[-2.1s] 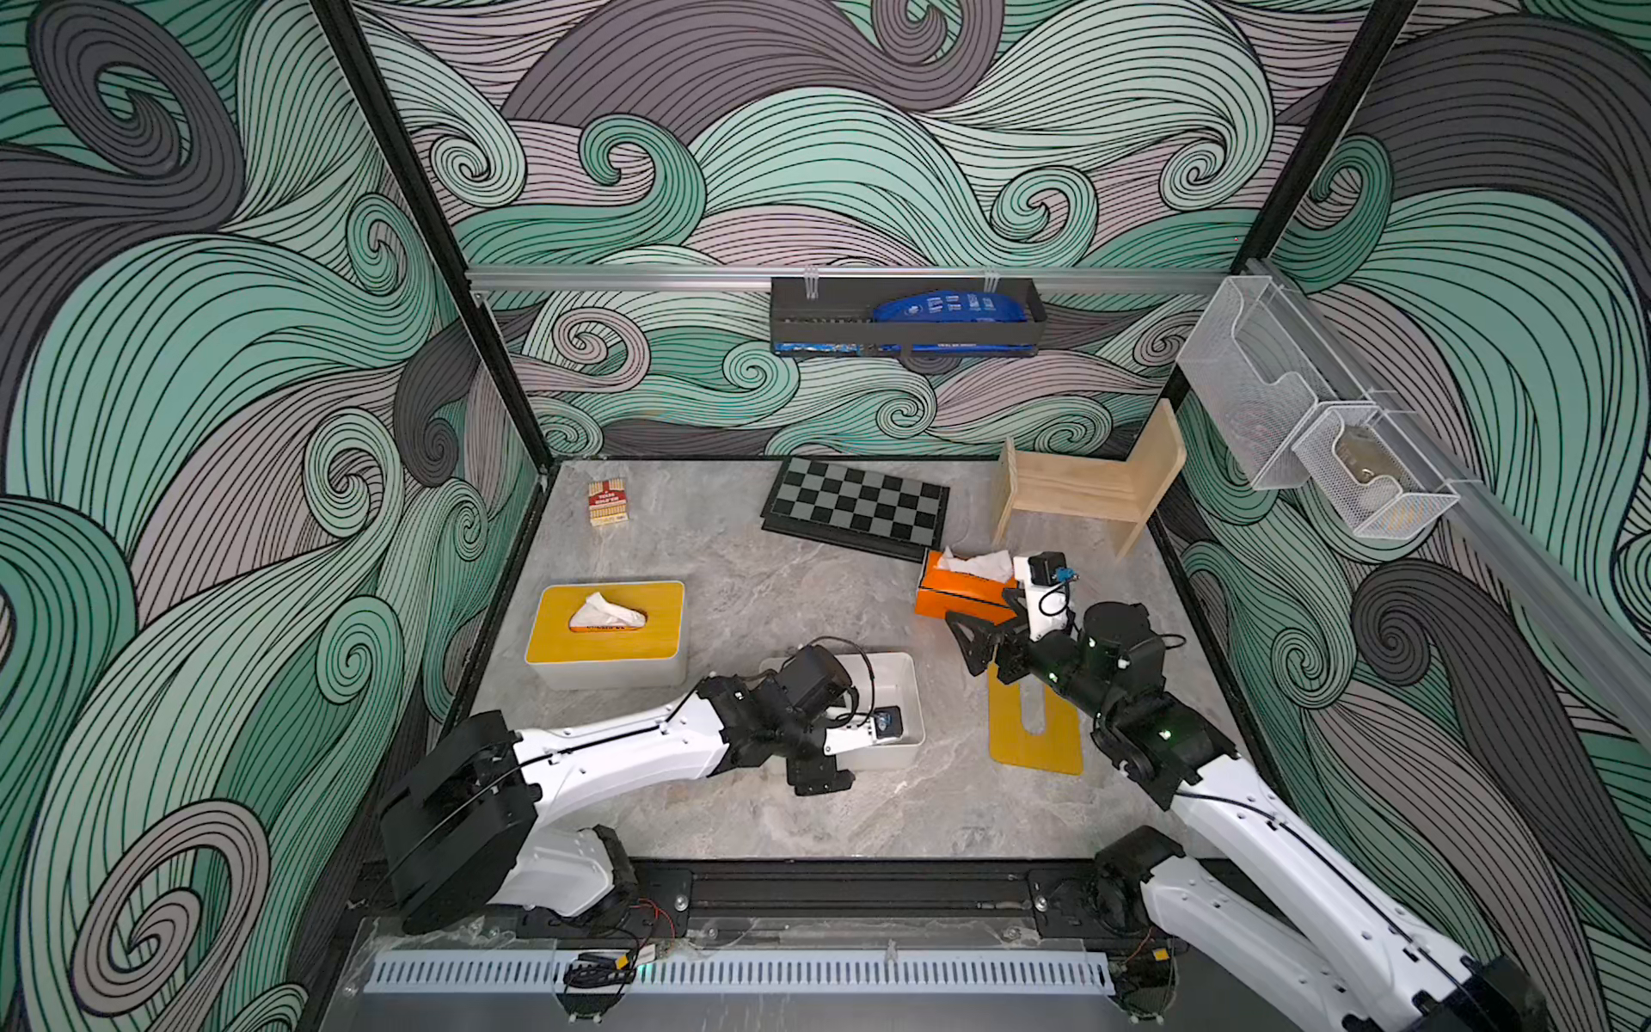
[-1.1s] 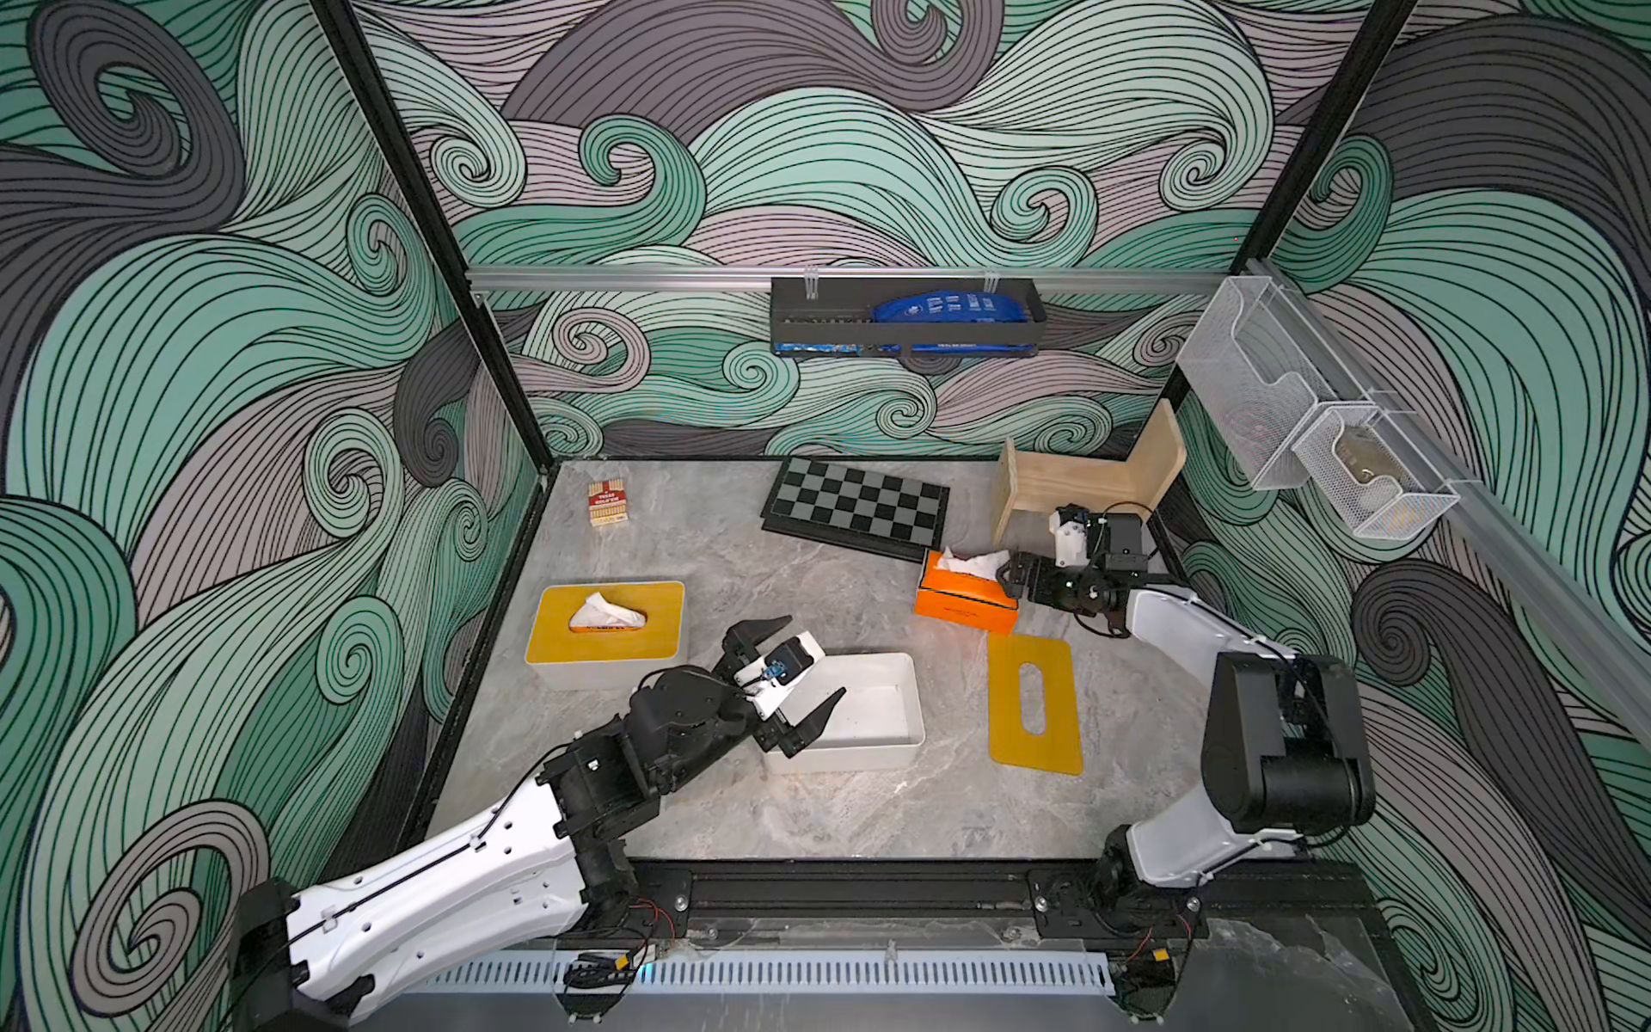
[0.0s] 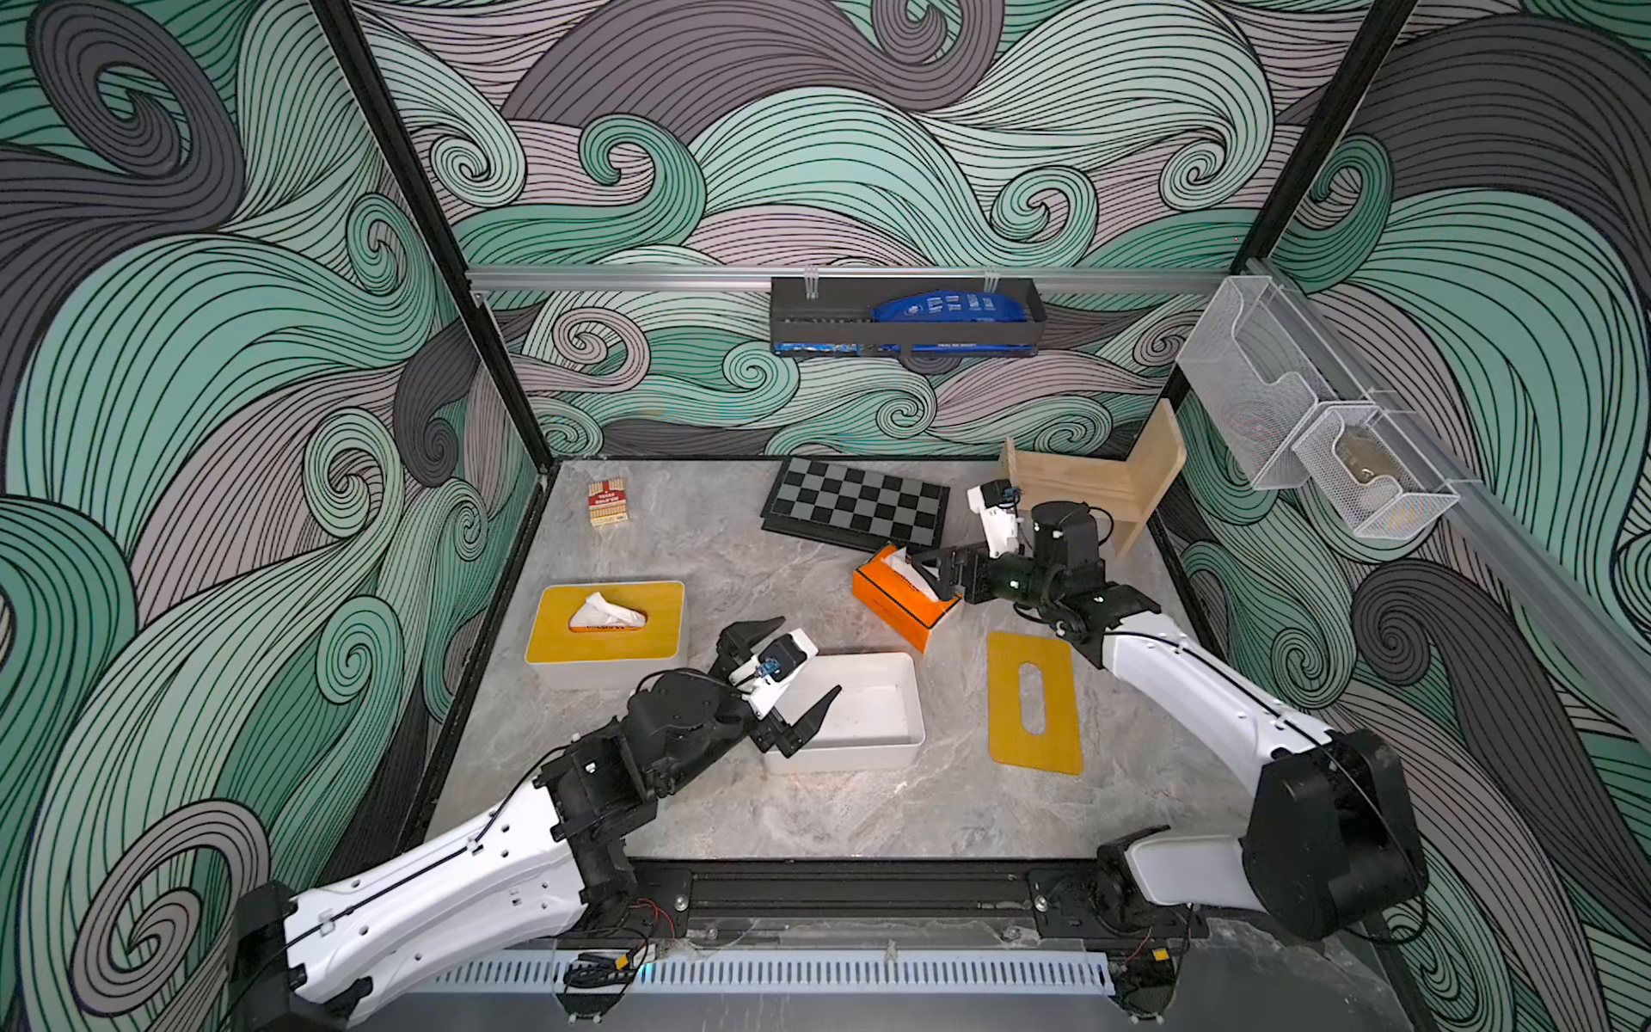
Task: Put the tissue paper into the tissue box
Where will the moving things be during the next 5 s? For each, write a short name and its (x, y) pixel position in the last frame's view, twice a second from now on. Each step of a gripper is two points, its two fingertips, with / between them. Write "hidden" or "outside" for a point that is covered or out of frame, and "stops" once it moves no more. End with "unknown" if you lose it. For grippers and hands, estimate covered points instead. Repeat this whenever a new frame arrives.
orange tissue pack: (905, 596) (905, 596) (905, 596) (900, 596) (890, 596) (882, 596) (890, 591) (890, 588) (885, 567) (862, 577) (836, 668)
left gripper: (784, 617)/(841, 686) (779, 619)/(838, 684) (787, 624)/(843, 691) (788, 627)/(845, 694) (789, 628)/(846, 695) (789, 630)/(846, 697) (789, 630)/(846, 697) (789, 632)/(846, 699) (772, 622)/(833, 686) (723, 600)/(796, 656) (697, 596)/(774, 650)
right gripper: (918, 557)/(939, 596) (924, 568)/(947, 606) (913, 575)/(939, 611) (899, 589)/(925, 625) (886, 599)/(911, 635) (875, 599)/(900, 635) (882, 596)/(905, 632) (882, 593)/(903, 630) (885, 583)/(911, 619) (876, 595)/(910, 641) (875, 622)/(867, 704)

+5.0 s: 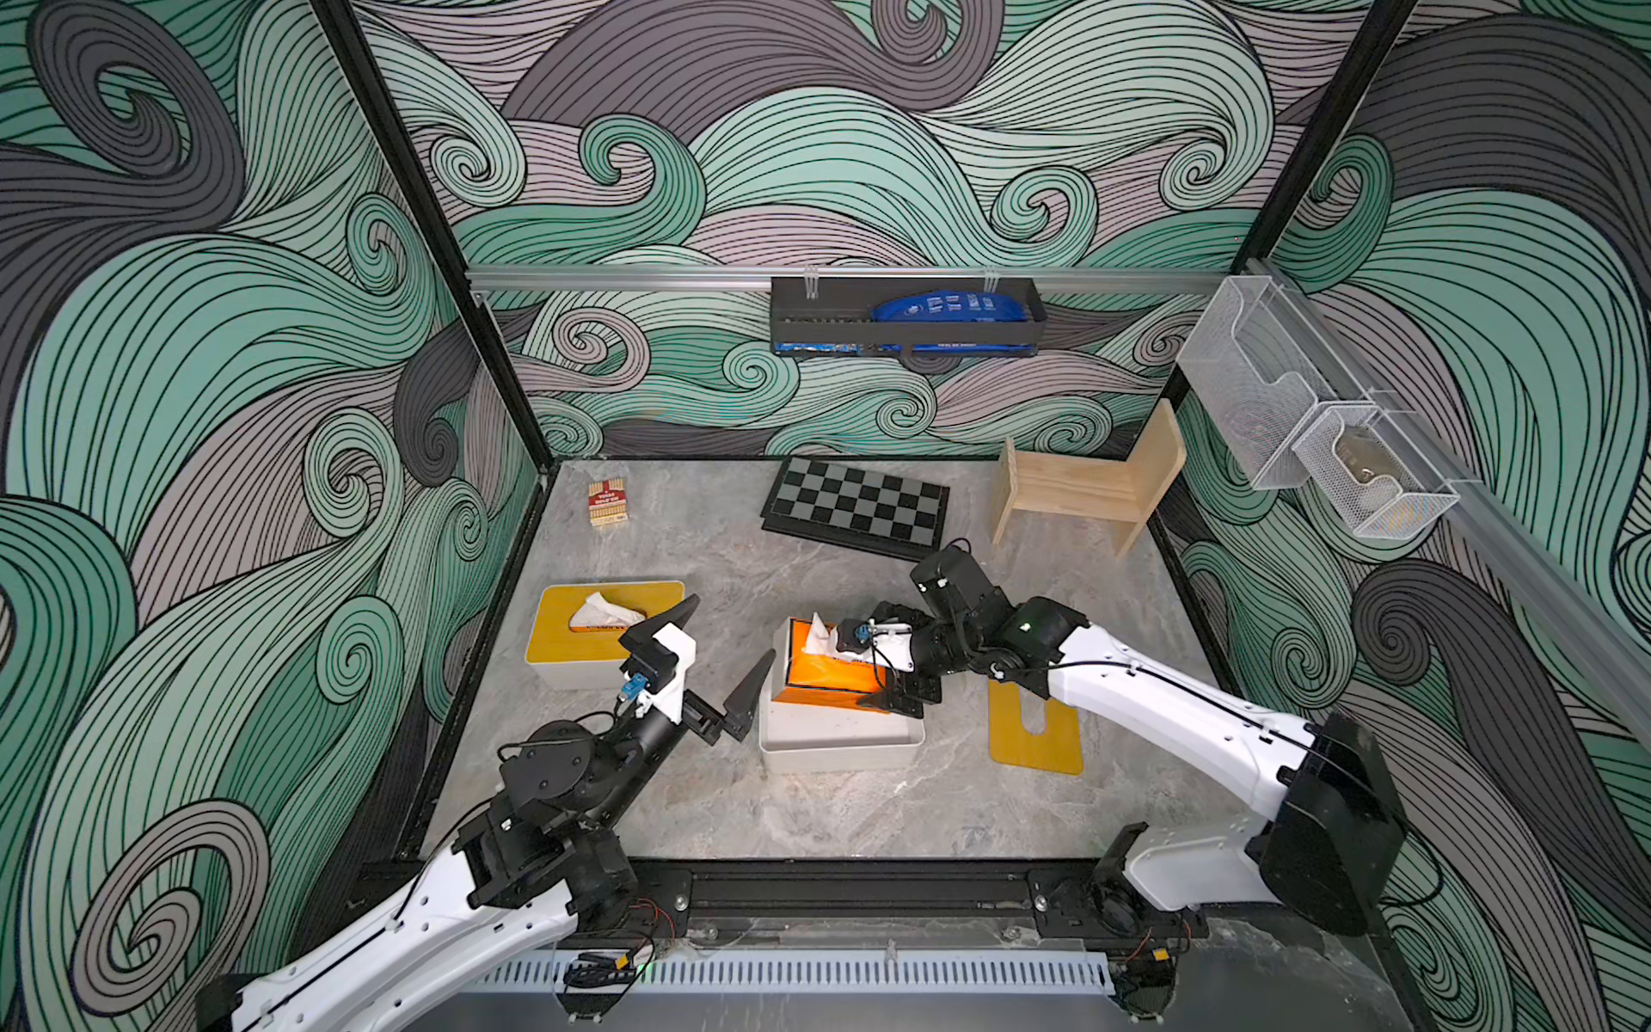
orange tissue pack: (836, 668) (836, 689) (838, 709) stops
right gripper: (875, 622)/(867, 704) (864, 640)/(867, 728) (864, 653)/(872, 738) (871, 629)/(909, 687) (915, 614)/(947, 655) (960, 633)/(968, 671) (973, 637)/(975, 676) stops

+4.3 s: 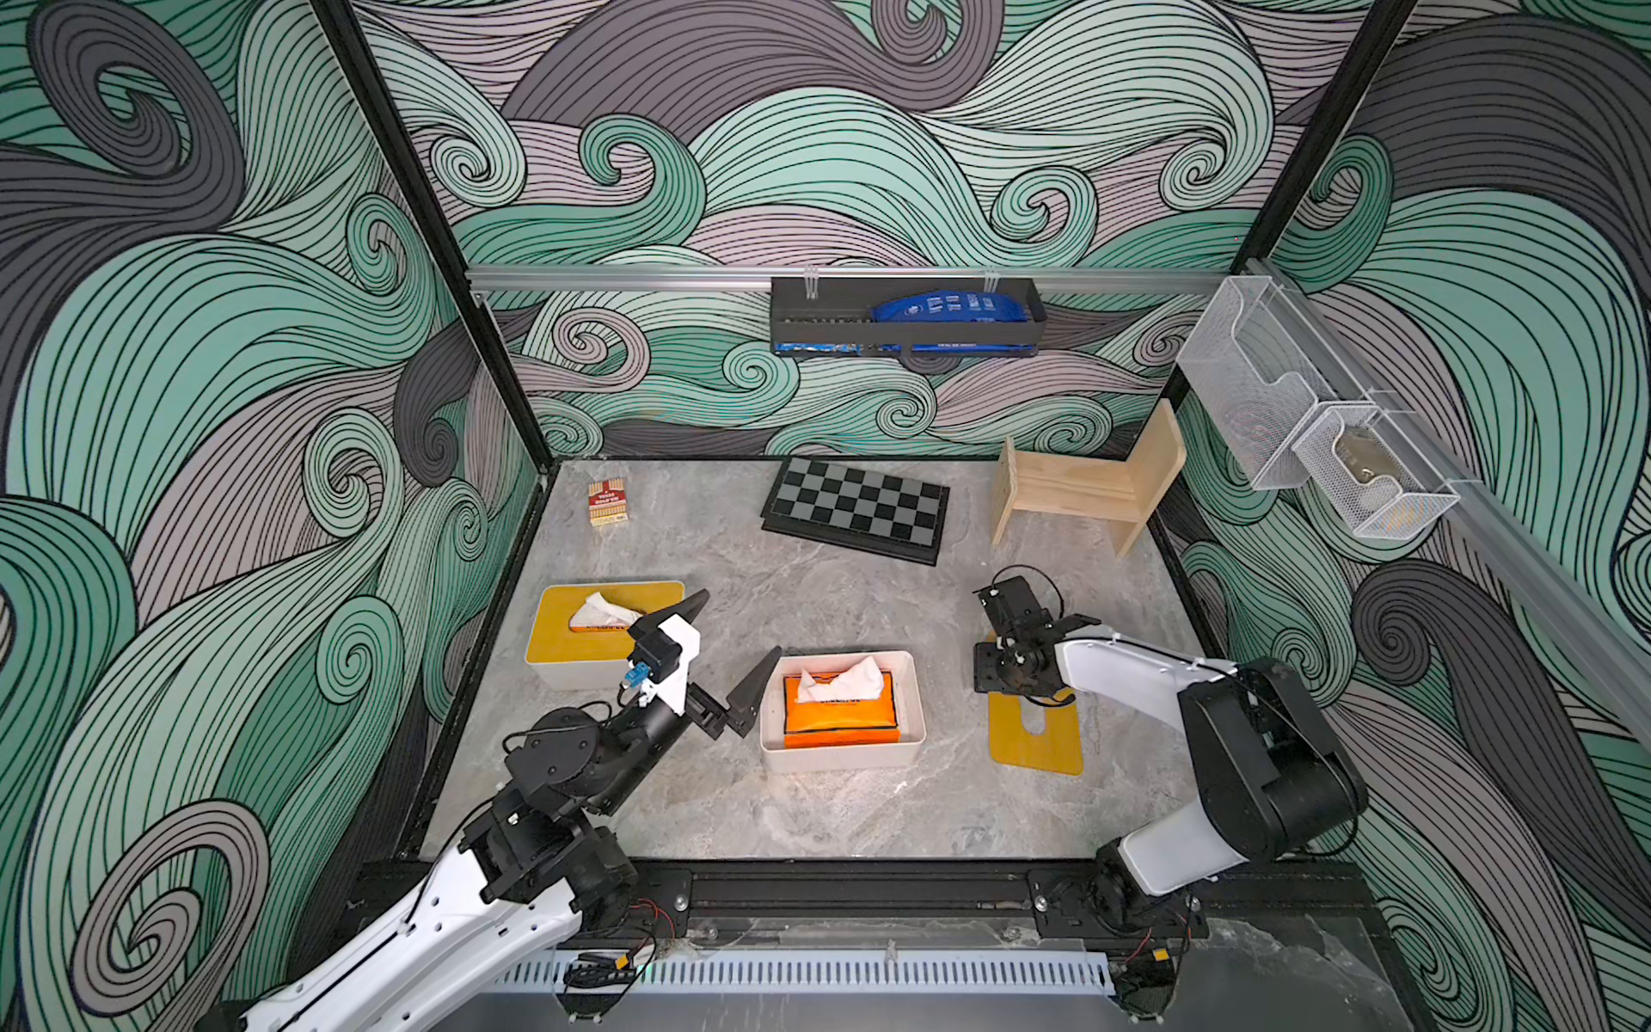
yellow slotted lid: (1035, 702) (1035, 700) (1036, 698) (1037, 697) (1021, 684) (1006, 669) (993, 650) stops
right gripper: (978, 653)/(978, 691) (975, 651)/(977, 690) (972, 649)/(976, 688) (970, 648)/(975, 686) (959, 630)/(962, 669) (947, 614)/(950, 653) (941, 610)/(943, 648) (943, 624)/(946, 663) stops

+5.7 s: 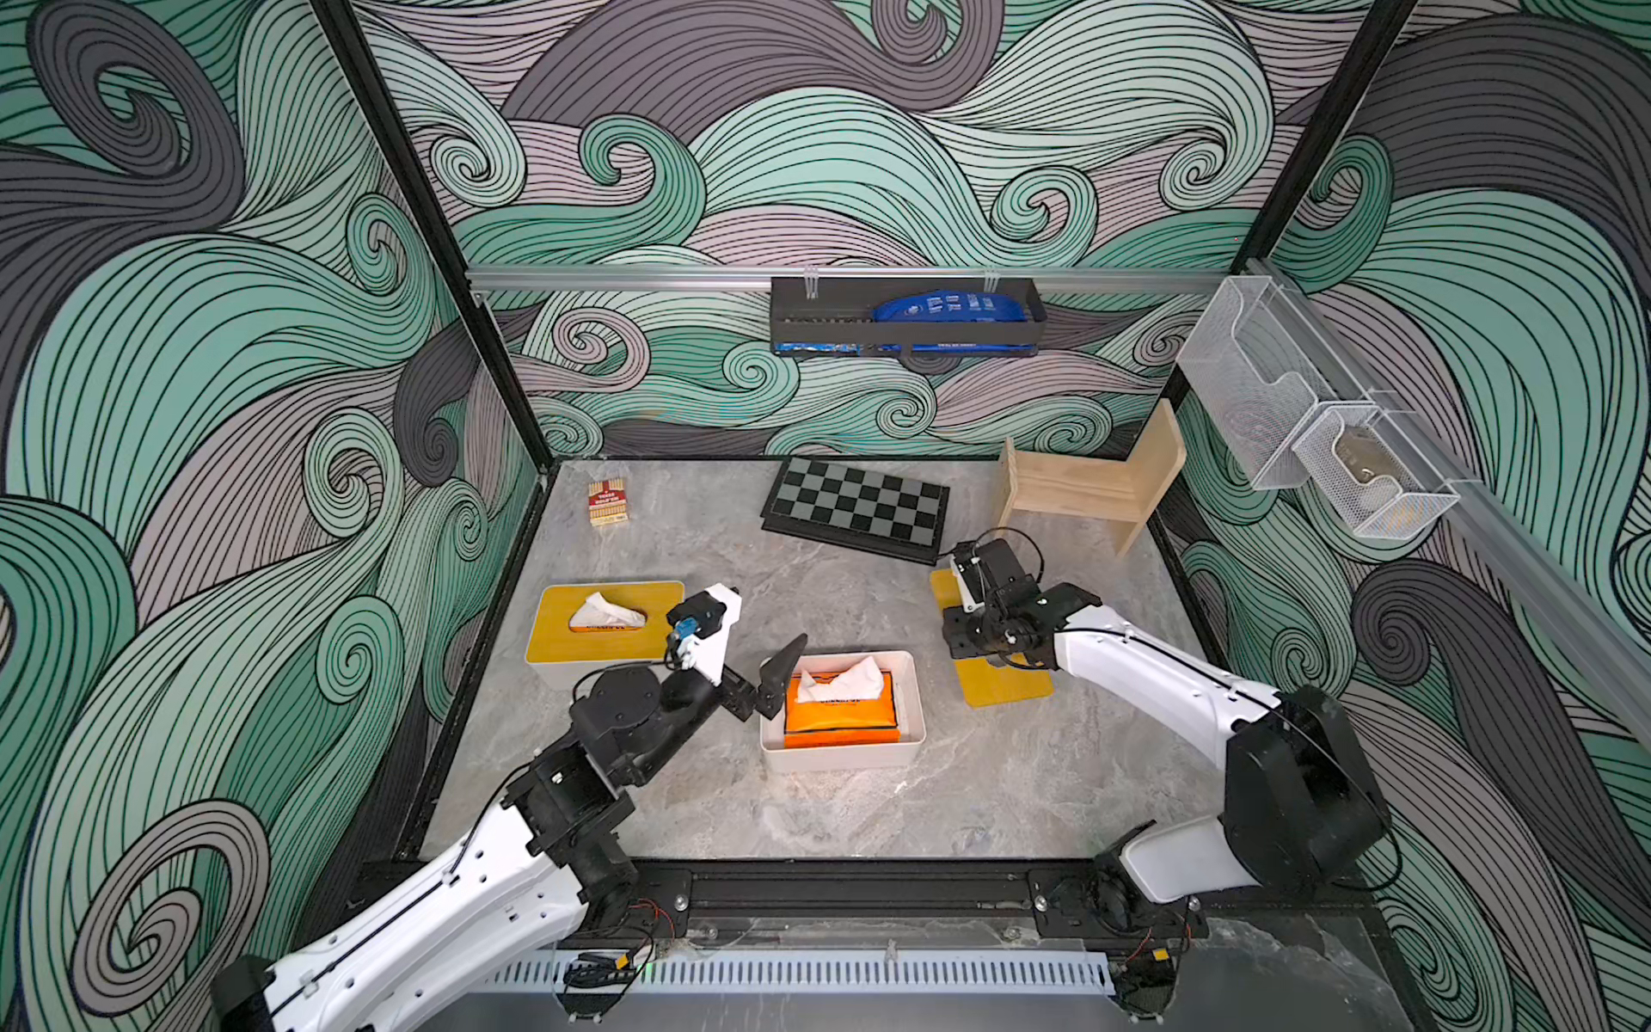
yellow slotted lid: (991, 635) (983, 622) (976, 619) (971, 625) (967, 627) (960, 625) (885, 591) (823, 580) (808, 578) stops
left gripper: (743, 606)/(805, 635) (836, 573)/(831, 586) (865, 575)/(880, 586) (900, 576)/(912, 588) (918, 578)/(925, 588) (909, 584)/(915, 592) (833, 568)/(838, 575) (761, 575)/(766, 583) (746, 578)/(751, 583) stops
right gripper: (944, 624)/(952, 655) (936, 622)/(949, 653) (934, 622)/(949, 653) (933, 630)/(949, 661) (928, 632)/(947, 663) (925, 623)/(949, 663) (921, 604)/(952, 658) (931, 642)/(949, 637) (921, 627)/(929, 622) (902, 623)/(909, 617) (885, 614)/(893, 606)

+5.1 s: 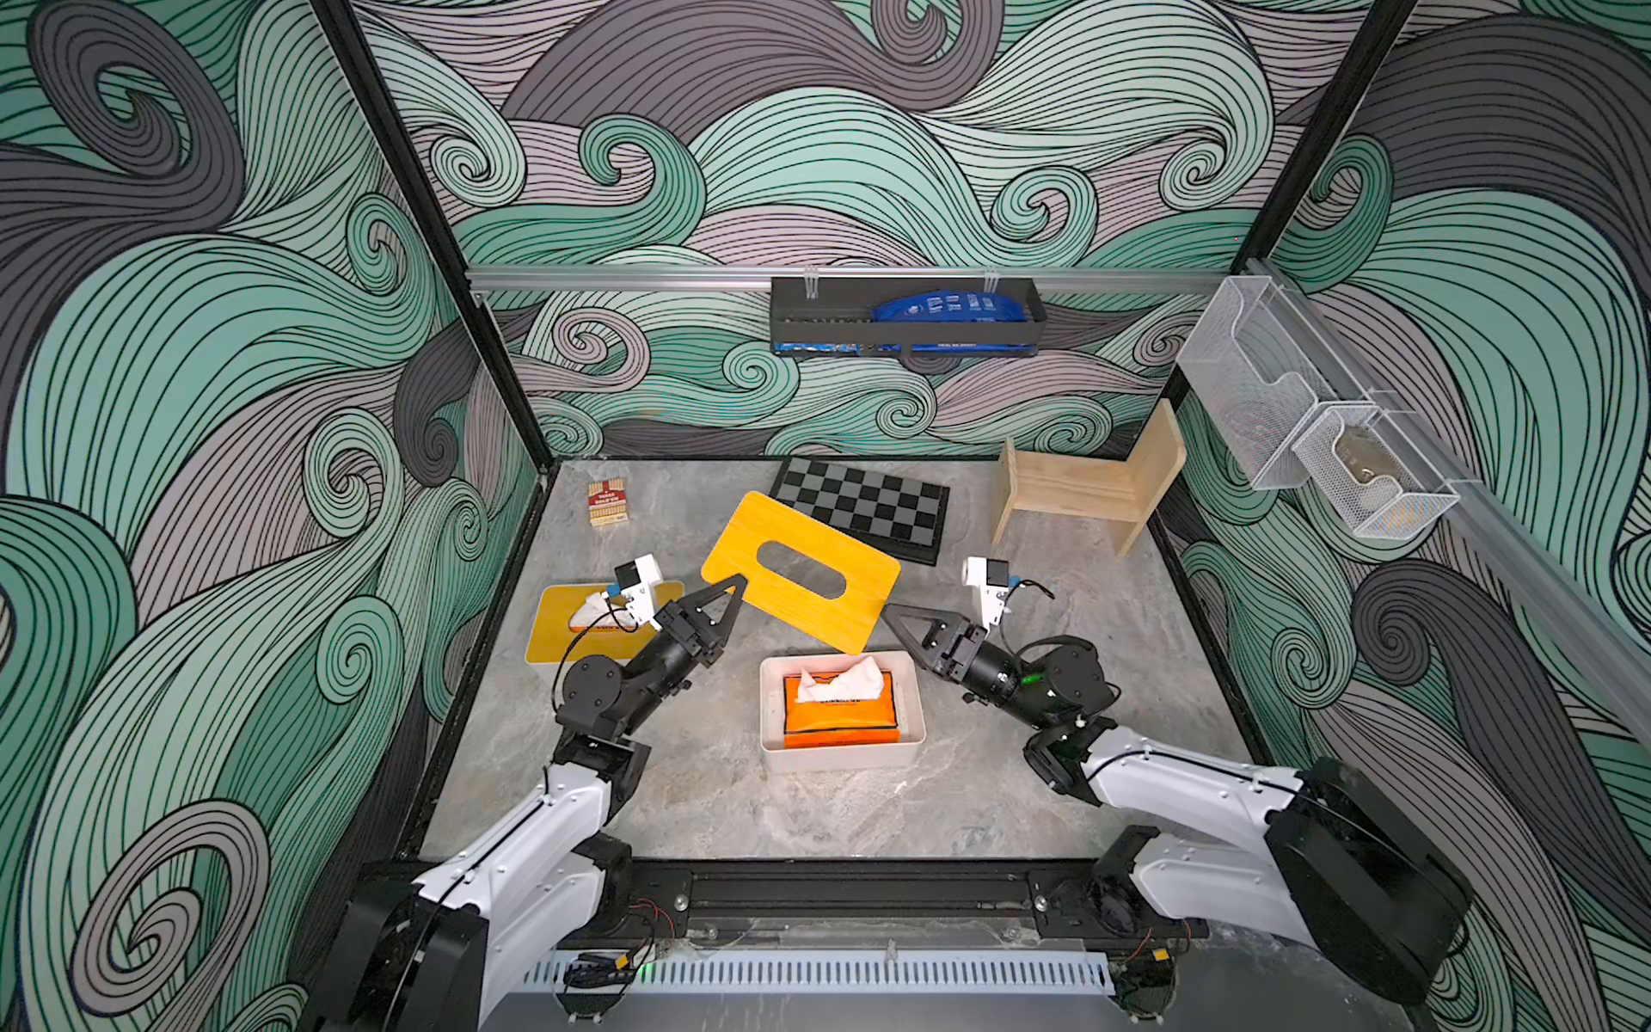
yellow slotted lid: (800, 573) (792, 568) (795, 570) (796, 572) (797, 573) (797, 573) (799, 573) (852, 574) (918, 585) (927, 612) (922, 633)
left gripper: (740, 575)/(746, 580) (733, 573)/(738, 578) (735, 575)/(740, 580) (737, 577)/(742, 582) (738, 578)/(743, 583) (737, 578)/(742, 583) (737, 577)/(742, 583) (751, 592)/(755, 601) (771, 639)/(771, 651) (781, 666)/(776, 684) (779, 646)/(770, 680)
right gripper: (882, 611)/(890, 604) (872, 604)/(880, 596) (877, 619)/(885, 611) (864, 608)/(872, 600) (853, 599)/(861, 591) (848, 599)/(855, 591) (848, 598)/(856, 591) (900, 595)/(907, 589) (964, 605)/(969, 597) (973, 630)/(979, 622) (968, 649)/(976, 641)

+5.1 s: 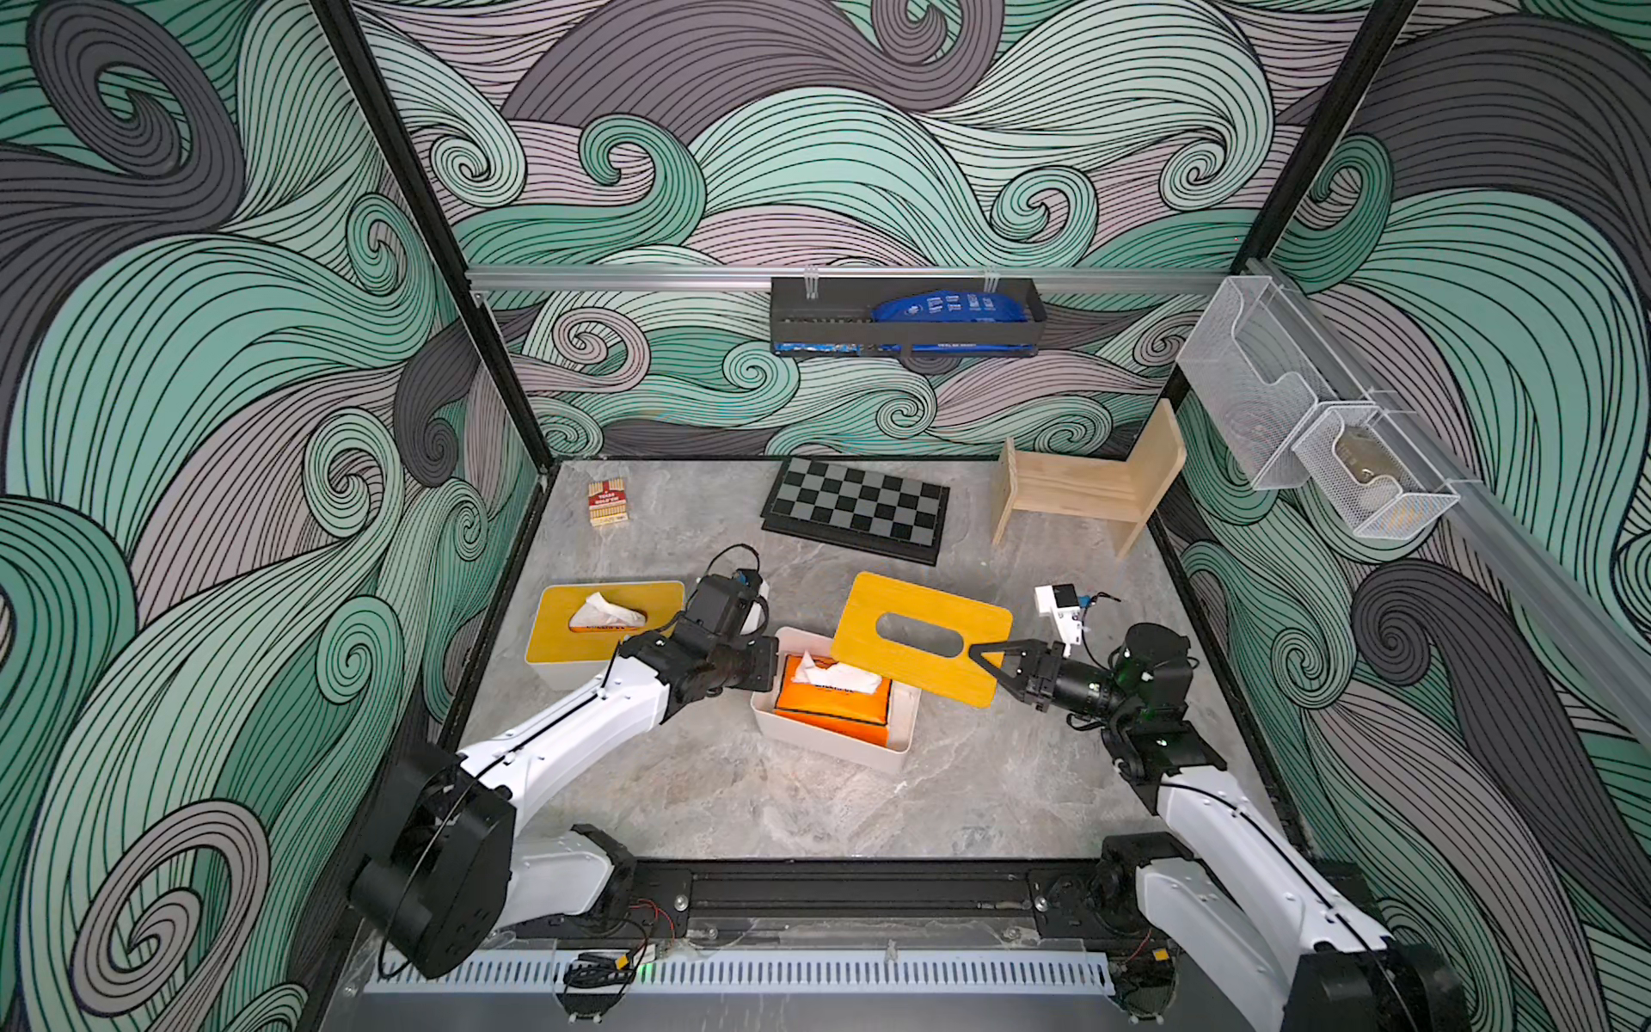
yellow slotted lid: (921, 637) (890, 668) (866, 667) (849, 665) (843, 664) (838, 663) (835, 663) (831, 663) stops
left gripper: (779, 642)/(769, 679) (782, 622)/(771, 658) (785, 596)/(775, 640) (787, 584)/(777, 633) (788, 593)/(778, 642) (789, 603)/(779, 652) (791, 607)/(779, 656) (791, 614)/(780, 662) (791, 628)/(782, 674) stops
right gripper: (967, 653)/(975, 645) (939, 679)/(947, 671) (916, 675)/(923, 669) (900, 673)/(905, 667) (891, 671)/(896, 664) (883, 669)/(888, 662) (878, 668)/(884, 660) (876, 668)/(881, 660) stops

